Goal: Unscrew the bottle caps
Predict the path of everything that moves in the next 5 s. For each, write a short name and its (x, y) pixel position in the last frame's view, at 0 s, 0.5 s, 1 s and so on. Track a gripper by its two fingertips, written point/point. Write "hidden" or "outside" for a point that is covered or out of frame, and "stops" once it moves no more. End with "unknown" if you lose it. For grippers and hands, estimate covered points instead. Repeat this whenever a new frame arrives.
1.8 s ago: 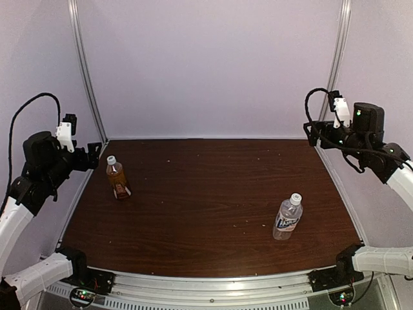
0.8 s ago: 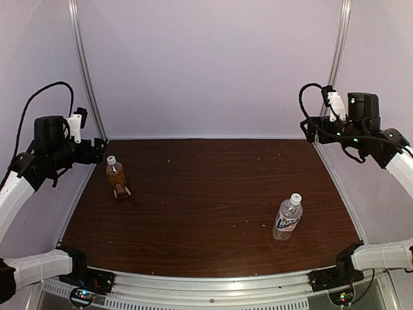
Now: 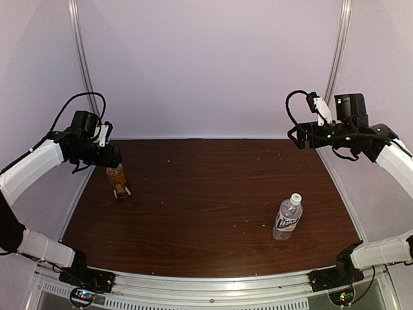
amber tea bottle with white cap: (118, 179) (118, 179) (118, 179) (120, 178) (138, 165) (181, 159) (211, 162) (224, 163) (224, 165) (224, 168) (223, 169)
robot's left gripper: (103, 158)/(121, 160) (104, 162)/(118, 163) (106, 161)/(118, 162) (110, 161)/(117, 162) (121, 149)/(127, 150) (161, 135)/(165, 137) (197, 140)/(197, 147) (204, 134)/(203, 140) (205, 136)/(204, 142) (205, 140)/(204, 146) (205, 135)/(203, 145)
robot's right gripper: (289, 134)/(311, 130) (284, 137)/(306, 133) (283, 138)/(305, 134) (284, 137)/(306, 134) (285, 128)/(307, 125) (243, 139)/(258, 131) (222, 163)/(225, 151) (221, 168)/(217, 155) (216, 172)/(212, 162) (215, 173)/(212, 166) (214, 176)/(210, 170)

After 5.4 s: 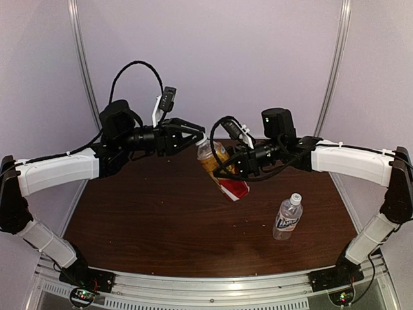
amber tea bottle with white cap: (223, 169) (223, 168) (223, 163) (223, 163) (223, 164) (222, 163) (222, 161) (222, 155) (222, 154) (222, 165) (223, 167)
robot's left gripper: (204, 131)/(203, 136) (204, 132)/(203, 135) (203, 128)/(207, 127) (193, 122)/(200, 120) (198, 121)/(195, 131) (204, 125)/(200, 130) (205, 125)/(203, 129) (206, 118)/(210, 118) (204, 120)/(210, 118) (198, 107)/(203, 113) (207, 118)/(202, 127)
robot's right gripper: (214, 175)/(210, 168) (213, 173)/(210, 166) (213, 164)/(216, 157) (213, 167)/(217, 158) (214, 171)/(211, 163) (214, 167)/(210, 160) (213, 168)/(209, 161) (211, 156)/(215, 148) (211, 155)/(219, 146) (212, 174)/(213, 162) (216, 174)/(209, 164)

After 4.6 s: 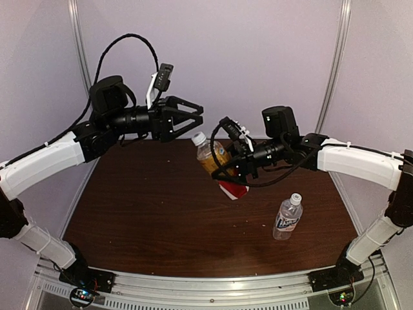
amber tea bottle with white cap: (222, 168) (223, 166) (222, 162) (222, 156) (223, 151) (223, 156) (222, 163) (221, 164) (220, 162) (218, 157) (216, 155)
robot's left gripper: (202, 110)/(202, 119) (208, 120)/(203, 128) (208, 121)/(204, 127) (209, 115)/(210, 117) (209, 117)/(216, 116) (200, 111)/(213, 111) (202, 109)/(200, 121) (210, 115)/(205, 124) (209, 117)/(206, 122) (209, 109)/(213, 110) (204, 115)/(211, 114)
robot's right gripper: (213, 176)/(211, 164) (217, 172)/(209, 163) (217, 168)/(208, 160) (211, 160)/(210, 151) (212, 155)/(220, 144) (213, 165)/(218, 152) (215, 172)/(210, 161) (217, 170)/(207, 161) (216, 168)/(205, 159) (206, 156)/(208, 146) (205, 157)/(213, 146)

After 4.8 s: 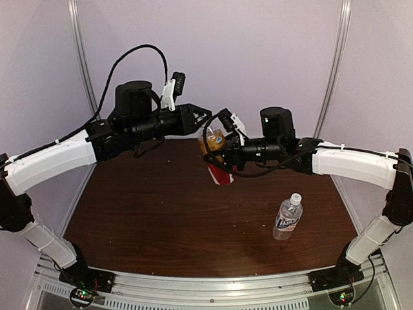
amber tea bottle with white cap: (216, 152) (216, 160) (216, 164) (216, 166) (215, 163) (214, 156) (215, 152) (216, 157) (216, 160) (215, 156) (214, 153)
robot's left gripper: (204, 115)/(211, 114) (195, 112)/(207, 112) (201, 112)/(196, 122) (208, 121)/(202, 129) (207, 121)/(204, 124) (200, 115)/(202, 116) (197, 112)/(202, 112) (191, 103)/(198, 110) (199, 110)/(195, 123) (203, 118)/(200, 123) (200, 116)/(202, 118)
robot's right gripper: (205, 157)/(213, 147) (206, 163)/(211, 151) (212, 172)/(205, 161) (213, 172)/(203, 163) (210, 172)/(202, 163) (205, 159)/(207, 149) (204, 155)/(210, 145) (206, 165)/(206, 154) (210, 169)/(204, 159) (209, 168)/(202, 158) (204, 161)/(205, 151)

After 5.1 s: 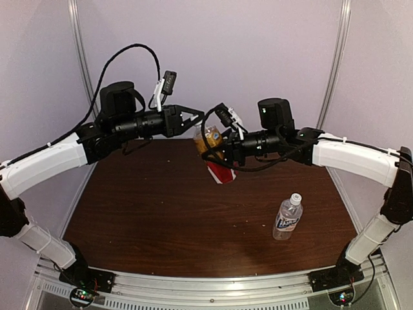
amber tea bottle with white cap: (214, 152) (215, 153) (215, 158) (216, 163) (215, 164) (214, 164) (213, 156) (213, 148) (213, 149) (214, 157) (213, 163)
robot's left gripper: (199, 115)/(203, 116) (192, 114)/(202, 112) (184, 103)/(191, 110) (199, 112)/(193, 126) (204, 116)/(197, 125) (203, 119)/(197, 126) (201, 115)/(200, 119) (200, 107)/(205, 106) (193, 108)/(203, 109) (189, 102)/(191, 111) (201, 113)/(194, 125)
robot's right gripper: (203, 156)/(208, 146) (203, 154)/(211, 144) (205, 165)/(207, 155) (209, 172)/(203, 162) (208, 172)/(201, 163) (207, 171)/(200, 162) (203, 164)/(200, 154) (202, 148)/(209, 138) (203, 154)/(209, 143) (205, 168)/(203, 155) (206, 174)/(200, 164)

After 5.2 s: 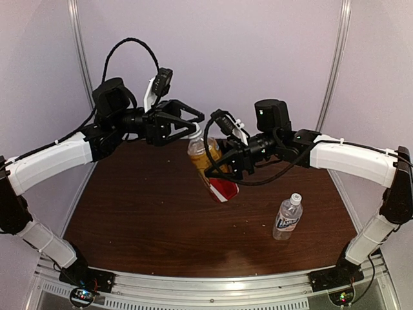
amber tea bottle with white cap: (212, 166) (212, 160) (211, 154) (213, 149) (211, 157) (211, 163) (211, 165) (211, 165) (211, 161) (209, 150) (210, 149)
robot's left gripper: (203, 117)/(195, 128) (202, 123)/(198, 128) (200, 111)/(203, 112) (197, 110)/(204, 109) (188, 101)/(196, 106) (195, 108)/(189, 124) (203, 117)/(196, 130) (204, 119)/(198, 127) (202, 116)/(201, 120) (197, 107)/(201, 107) (197, 109)/(203, 109)
robot's right gripper: (206, 174)/(199, 164) (205, 173)/(198, 163) (200, 155)/(204, 144) (201, 152)/(209, 141) (200, 165)/(203, 151) (204, 173)/(199, 160) (204, 176)/(198, 163) (204, 175)/(198, 163) (200, 168)/(199, 155) (198, 153)/(205, 142) (199, 155)/(205, 143)

